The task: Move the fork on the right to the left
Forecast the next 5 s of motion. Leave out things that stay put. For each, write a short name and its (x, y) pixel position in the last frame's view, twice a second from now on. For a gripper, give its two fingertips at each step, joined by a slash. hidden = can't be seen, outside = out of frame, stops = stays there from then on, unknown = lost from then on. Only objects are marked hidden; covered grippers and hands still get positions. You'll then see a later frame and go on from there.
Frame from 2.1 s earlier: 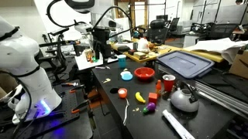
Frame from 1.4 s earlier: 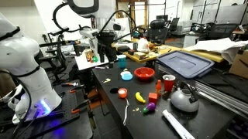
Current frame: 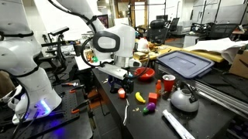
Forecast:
silver fork: (126, 112) (126, 112) (126, 112) (126, 112) (127, 111) (129, 104) (130, 88) (127, 81) (122, 77) (116, 73) (110, 69)
gripper: (126, 98)/(113, 91) (127, 107)/(115, 101) (129, 113)/(116, 106) (129, 115)/(120, 110) (127, 114)/(125, 113) (134, 104)/(134, 103) (133, 87)/(132, 87) (128, 81)/(127, 80) (122, 77)/(122, 77) (115, 75)/(115, 74) (110, 71)/(109, 70)

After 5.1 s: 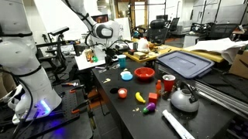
silver fork: (109, 68) (105, 67) (103, 67) (102, 68) (102, 68) (102, 69) stops
gripper: (108, 70)/(108, 70) (103, 68)/(103, 68) (102, 68)/(102, 67) (101, 68)/(101, 68) (100, 68)/(100, 68) (100, 69)/(101, 69) (101, 69)/(102, 68) (106, 68)/(107, 64) (108, 66)/(108, 62) (110, 63)/(107, 60) (113, 61)/(107, 58)

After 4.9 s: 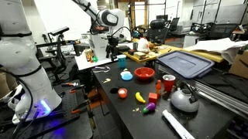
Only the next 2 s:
gripper: (112, 61)/(108, 58) (114, 60)/(107, 58) (117, 62)/(108, 60) (125, 66)/(116, 63) (130, 66)/(121, 62)

